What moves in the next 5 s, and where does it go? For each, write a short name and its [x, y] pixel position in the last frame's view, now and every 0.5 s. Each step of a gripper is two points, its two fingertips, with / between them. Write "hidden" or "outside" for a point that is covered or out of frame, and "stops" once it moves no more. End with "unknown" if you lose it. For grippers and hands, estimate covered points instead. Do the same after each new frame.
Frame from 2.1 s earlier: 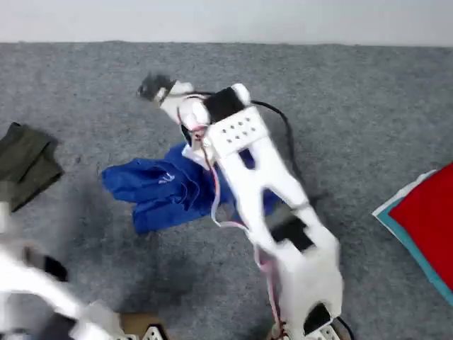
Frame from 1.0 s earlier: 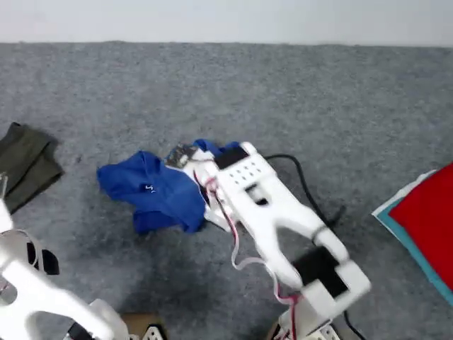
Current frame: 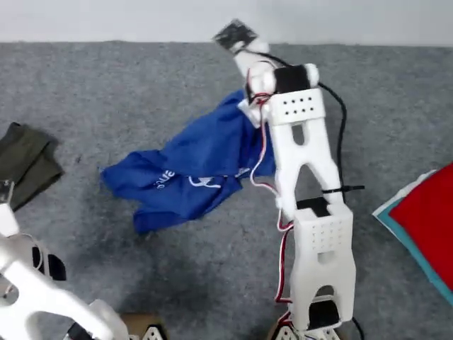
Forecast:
blue printed T-shirt: [199, 164] [202, 161] [203, 161] [199, 162] [182, 164] [164, 163] [168, 162] stops
left gripper: [66, 280]/[61, 278] [71, 284]/[67, 283] [71, 284]/[67, 283] [71, 284]/[67, 283] [71, 284]/[67, 283] [73, 285]/[68, 284] stops
right gripper: [255, 115]/[259, 113] [250, 125]/[260, 120] [232, 153]/[244, 148] [243, 151]/[248, 149] [218, 139]/[222, 136] [192, 133]/[199, 127] [198, 145]/[210, 135] [195, 164]/[207, 155] [201, 164]/[211, 158] [205, 161]/[217, 155] [198, 167]/[211, 159]

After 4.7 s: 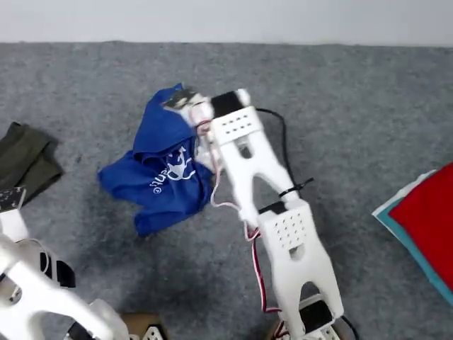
blue printed T-shirt: [168, 162] [168, 162] [168, 162] [201, 174] [233, 186] [247, 191] stops
left gripper: [75, 287]/[70, 285] [75, 287]/[70, 285] [75, 287]/[70, 285] [78, 284]/[73, 283] [81, 281]/[76, 280] [140, 240]/[136, 242] [201, 203]/[197, 206] [208, 203]/[204, 205] [206, 187]/[202, 189] [194, 161]/[190, 164] [262, 191]/[257, 193]
right gripper: [207, 161]/[219, 154] [193, 171]/[205, 162] [192, 173]/[197, 169] [241, 189]/[248, 187] [291, 206]/[298, 205] [311, 197]/[320, 197] [312, 180]/[322, 180] [312, 183]/[322, 183] [310, 191]/[320, 191] [313, 199]/[322, 199] [332, 204]/[341, 204]

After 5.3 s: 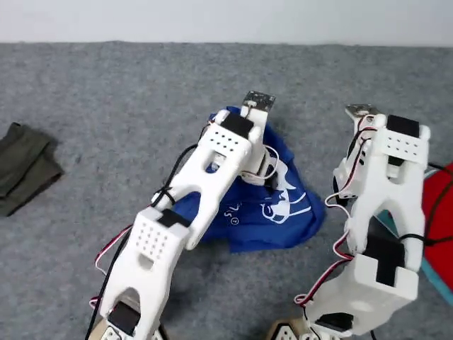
blue printed T-shirt: [247, 191] [244, 188] [241, 186] [238, 185] [236, 184] [235, 184] [223, 185] [203, 185] [198, 186] stops
left gripper: [273, 191]/[268, 191] [222, 144]/[217, 146] [214, 150]/[208, 154] [207, 157]/[199, 162] [197, 198]/[190, 205] [182, 220]/[177, 222] [147, 229]/[142, 230] [99, 230]/[94, 231] [94, 236]/[77, 240] [95, 235]/[79, 239] [95, 232]/[85, 235]
right gripper: [340, 206]/[349, 207] [340, 206]/[349, 207] [330, 212]/[339, 212] [320, 217]/[328, 217] [318, 218]/[326, 218] [318, 219]/[326, 219] [318, 219]/[327, 219] [319, 219]/[327, 219] [278, 225]/[289, 221] [273, 222]/[282, 219] [278, 217]/[286, 214]

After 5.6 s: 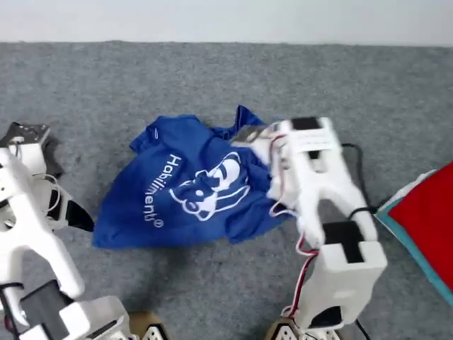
blue printed T-shirt: [195, 183] [199, 183] [199, 183] [199, 183] [199, 183] [200, 185] [205, 193] [209, 203] stops
left gripper: [95, 228]/[91, 231] [109, 239]/[106, 242] [116, 247]/[113, 250] [117, 249]/[114, 253] [116, 249]/[113, 253] [116, 251]/[113, 254] [117, 253]/[114, 257] stops
right gripper: [285, 211]/[290, 210] [282, 197]/[290, 194] [279, 240]/[291, 236] [278, 269]/[291, 264] [272, 247]/[285, 242] [274, 246]/[283, 243] [284, 274]/[290, 272] [294, 267]/[301, 265] [292, 192]/[303, 188] [268, 155]/[280, 150] [277, 146]/[288, 142]

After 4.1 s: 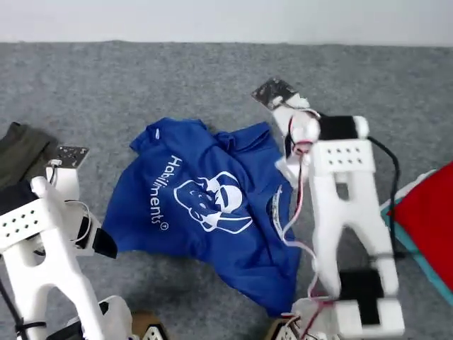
blue printed T-shirt: [210, 204] [210, 204] [213, 203] [215, 202] [217, 201] [215, 201] [215, 201] [215, 201] [214, 199] [210, 196] [208, 195]
left gripper: [118, 255]/[115, 259] [118, 255]/[115, 259] [118, 255]/[115, 259] [118, 255]/[115, 259] [118, 255]/[115, 259] [125, 180]/[122, 185] [166, 135]/[154, 143] [174, 135]/[161, 141] [164, 125]/[158, 128] [151, 116]/[148, 117] [145, 115]/[142, 116]
right gripper: [290, 180]/[302, 176] [262, 149]/[275, 144] [281, 145]/[291, 142] [300, 142]/[307, 140] [316, 138]/[322, 137] [293, 123]/[307, 121] [289, 146]/[304, 144] [289, 151]/[305, 149] [290, 152]/[305, 150] [288, 152]/[303, 149] [287, 145]/[300, 142]

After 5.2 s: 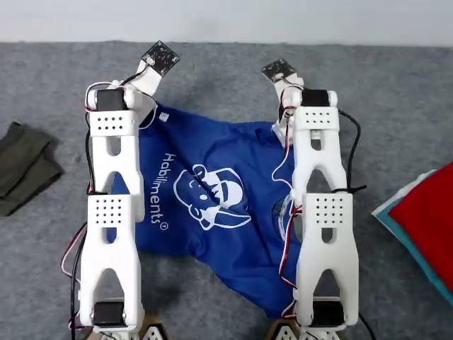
blue printed T-shirt: [208, 195] [208, 195] [204, 193] [192, 188] [181, 195] [179, 196] [179, 196] [179, 196] [182, 193] [204, 187] [217, 183]
left gripper: [145, 116]/[142, 117] [145, 116]/[142, 117] [134, 104]/[130, 105] [111, 84]/[107, 85] [101, 96]/[96, 97] [106, 103]/[93, 105] [49, 102]/[33, 110] outside outside outside [15, 166]/[8, 171]
right gripper: [287, 142]/[299, 138] [288, 138]/[293, 136] [288, 130]/[293, 127] [283, 143]/[288, 140] [307, 149]/[312, 146] [270, 196]/[280, 193] [258, 216]/[272, 211] [236, 197]/[248, 192] [229, 176]/[236, 172] [282, 159]/[287, 158] [287, 145]/[297, 143]

